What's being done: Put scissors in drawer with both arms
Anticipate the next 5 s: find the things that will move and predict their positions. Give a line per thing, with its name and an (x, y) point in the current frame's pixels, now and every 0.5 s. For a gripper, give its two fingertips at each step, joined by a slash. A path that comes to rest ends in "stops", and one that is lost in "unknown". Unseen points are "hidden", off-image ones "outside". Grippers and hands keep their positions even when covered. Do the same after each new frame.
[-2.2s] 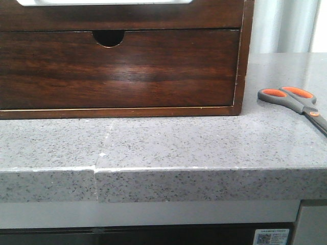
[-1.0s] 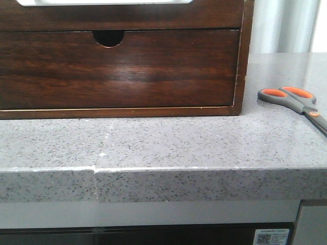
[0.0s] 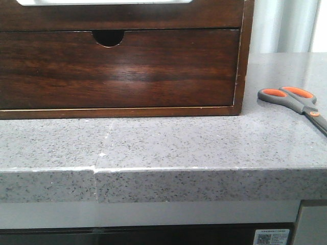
left gripper: outside outside outside outside outside outside outside (63, 13)/(60, 0) (57, 2)/(56, 0) (51, 1)/(51, 0) outside

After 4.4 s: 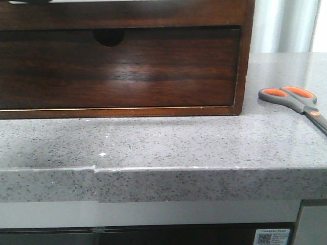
grey and orange scissors: (298, 104) (298, 104) (298, 104) (298, 104) (298, 104) (298, 104) (298, 104) (298, 104) (299, 104) (302, 89) (311, 31)
dark wooden drawer with white handle: (120, 12) (124, 15) (128, 18) (131, 20) stops
right gripper: outside outside outside outside outside outside outside (291, 104)/(326, 102) (294, 115)/(326, 112) (305, 100)/(323, 98) (319, 41)/(326, 39)

